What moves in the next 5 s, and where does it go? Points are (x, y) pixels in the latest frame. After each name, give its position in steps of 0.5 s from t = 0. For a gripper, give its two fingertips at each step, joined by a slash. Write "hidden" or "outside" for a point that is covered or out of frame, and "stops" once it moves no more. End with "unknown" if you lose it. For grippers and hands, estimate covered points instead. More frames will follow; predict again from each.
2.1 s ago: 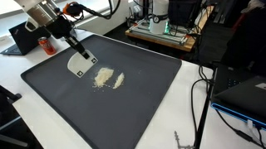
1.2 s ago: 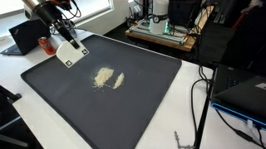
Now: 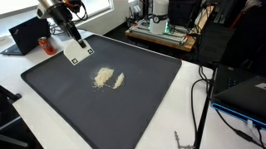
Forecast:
white plastic scraper: (78, 52) (79, 51) (83, 51) (87, 50) (93, 48) (100, 46) (104, 47) (106, 49) (107, 50) (105, 48) (103, 46)
gripper: (84, 47)/(84, 47) (85, 48)/(85, 48) (91, 49)/(91, 49) (94, 49)/(94, 49) (98, 46)/(98, 46) (106, 45)/(106, 45) (111, 47)/(111, 47) (114, 49)/(114, 49) (114, 51)/(114, 51) (116, 52)/(116, 52) (110, 44)/(110, 44)

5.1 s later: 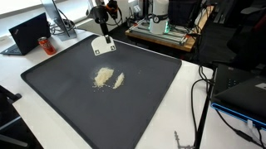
white plastic scraper: (103, 46) (102, 42) (107, 42) (108, 45) (109, 47) (110, 51) (103, 53) (101, 54) (104, 58) (106, 64) (108, 67)
gripper: (110, 43)/(110, 43) (108, 39)/(108, 39) (111, 39)/(112, 39) (110, 43)/(111, 43) (111, 43)/(112, 43) (112, 47)/(112, 47) (101, 50)/(102, 50) (97, 51)/(98, 51) (100, 54)/(101, 54) (102, 60)/(103, 60) (104, 63)/(104, 63)

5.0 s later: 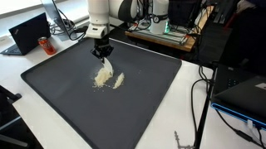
white plastic scraper: (108, 67) (108, 67) (107, 67) (108, 66) (110, 65) (112, 63) (113, 62) (114, 59) (120, 58) (132, 60) (139, 61)
small portion of rice grains: (110, 72) (110, 72) (110, 72) (111, 71) (113, 70) (115, 68) stops
gripper: (104, 63)/(104, 63) (104, 63)/(104, 63) (103, 63)/(104, 63) (103, 63)/(104, 63) (105, 62)/(105, 62) (107, 60)/(108, 60) (110, 59)/(110, 59) (108, 57)/(109, 56) (112, 54)/(113, 53) (125, 55)/(125, 55) (138, 58)/(139, 58)

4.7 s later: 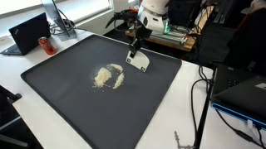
white plastic scraper: (138, 61) (140, 61) (142, 62) (138, 62) (128, 61) (115, 59) (111, 58) (110, 56) (103, 56) (93, 52) (89, 50)
gripper: (132, 57)/(132, 57) (141, 58)/(141, 58) (139, 58)/(139, 57) (136, 58)/(137, 57) (123, 54)/(124, 54) (114, 53)/(114, 53) (111, 51)/(112, 51) (110, 49)/(111, 49) (105, 50)/(105, 51) (97, 47)/(98, 47) (93, 44)/(94, 44)

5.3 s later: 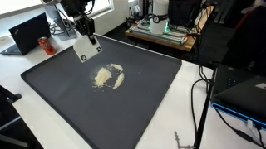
white plastic scraper: (87, 48) (88, 46) (90, 44) (94, 44) (99, 45) (100, 46) (101, 46) (106, 46) (109, 46) (107, 46) (103, 45)
gripper: (94, 44)/(94, 44) (93, 44)/(94, 44) (97, 42)/(97, 41) (101, 43)/(101, 43) (106, 45)/(106, 45) (107, 46)/(107, 46) (108, 47)/(108, 47) (114, 46)/(114, 46) (117, 48)/(117, 47) (114, 48)/(114, 48) (109, 45)/(109, 46)

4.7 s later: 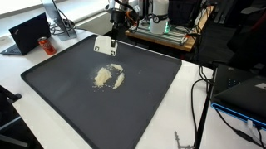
white plastic scraper: (105, 46) (102, 45) (109, 52) (111, 53) (110, 53) (111, 52) (112, 53) (112, 54) (112, 52) (110, 50) (107, 47)
gripper: (113, 47)/(113, 47) (109, 47)/(109, 47) (116, 54)/(116, 54) (118, 54)/(119, 55) (117, 53)/(117, 54) (118, 53)/(118, 53) (118, 54)/(119, 54) (117, 53)/(117, 54) (116, 52)/(116, 52) (113, 49)/(114, 49) (108, 44)/(108, 44)

